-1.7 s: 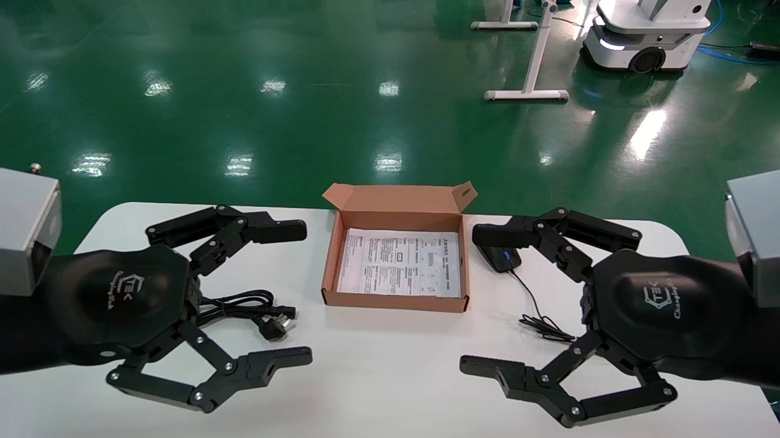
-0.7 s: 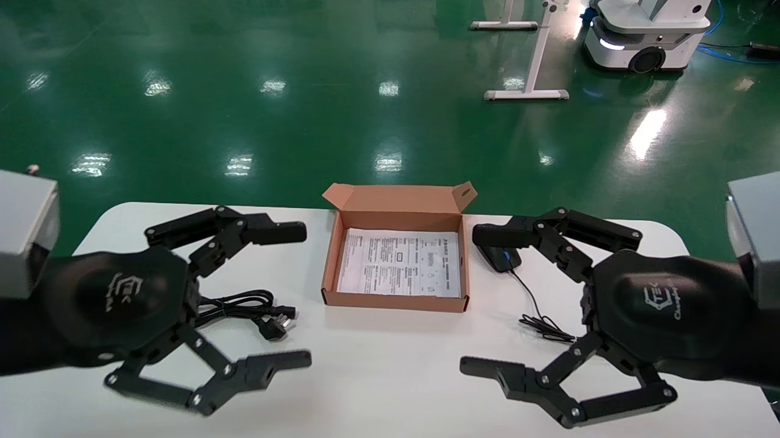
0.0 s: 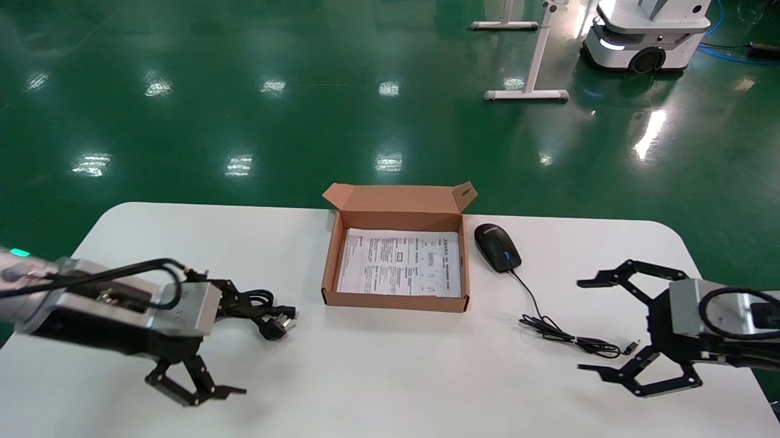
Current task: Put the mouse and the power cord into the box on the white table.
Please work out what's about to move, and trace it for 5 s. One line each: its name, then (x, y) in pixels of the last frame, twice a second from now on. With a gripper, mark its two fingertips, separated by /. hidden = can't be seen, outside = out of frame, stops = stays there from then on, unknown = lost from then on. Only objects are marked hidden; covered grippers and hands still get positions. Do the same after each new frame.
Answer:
black wired mouse: (497, 248) (497, 248) (497, 248) (497, 248) (495, 245) (490, 238) (486, 217) (468, 191) (406, 251) (391, 263) (380, 270)
black bundled power cord: (243, 311) (243, 311) (243, 311) (243, 311) (243, 312) (238, 297) (225, 211) (252, 113) (277, 92) (273, 121) (293, 152)
robot's left gripper: (240, 374)/(257, 313) (225, 326)/(238, 276) (220, 330)/(232, 283) (223, 333)/(234, 289) (228, 327)/(235, 296) (231, 309)/(234, 297) (221, 208)/(221, 202) (250, 121)/(249, 115) (271, 103)/(271, 97) (266, 130)/(266, 124) (274, 170)/(274, 164)
robot's right gripper: (588, 356)/(586, 291) (603, 358)/(595, 302) (586, 351)/(582, 298) (584, 348)/(582, 300) (579, 340)/(578, 307) (575, 320)/(575, 308) (565, 194)/(565, 189) (489, 122)/(490, 118) (440, 181)/(440, 177) (412, 241)/(412, 237) (412, 249)/(410, 242)

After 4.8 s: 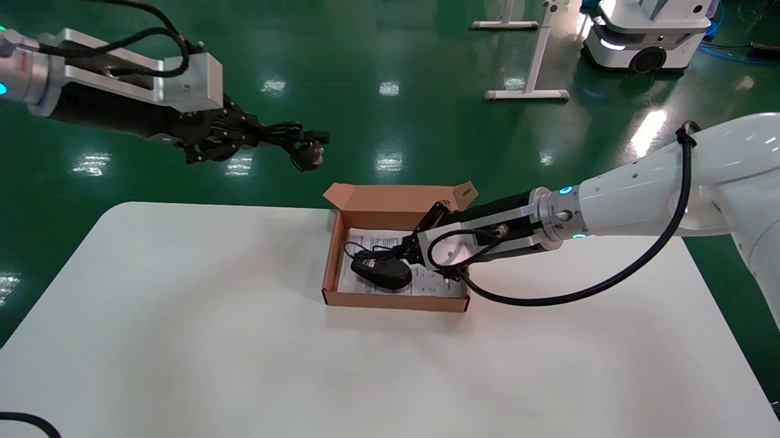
black bundled power cord: (271, 137) (326, 173) (381, 208) (404, 234) (402, 246) stops
robot's left gripper: (266, 151)/(266, 146) (298, 187)/(298, 182) (371, 201)/(371, 197) (393, 229)/(394, 224) (401, 242)/(402, 233) (409, 259)/(406, 230) (389, 270)/(379, 217) (341, 294)/(331, 219) (291, 345)/(291, 244) stops
robot's right gripper: (410, 250)/(408, 246) (443, 221)/(440, 206) (545, 179)/(544, 142) (563, 186)/(563, 135) (554, 187)/(558, 132) (525, 188)/(539, 131) (505, 202)/(524, 141) (491, 248)/(509, 176) (486, 348)/(492, 247) (487, 358)/(491, 254) (487, 350)/(492, 249)

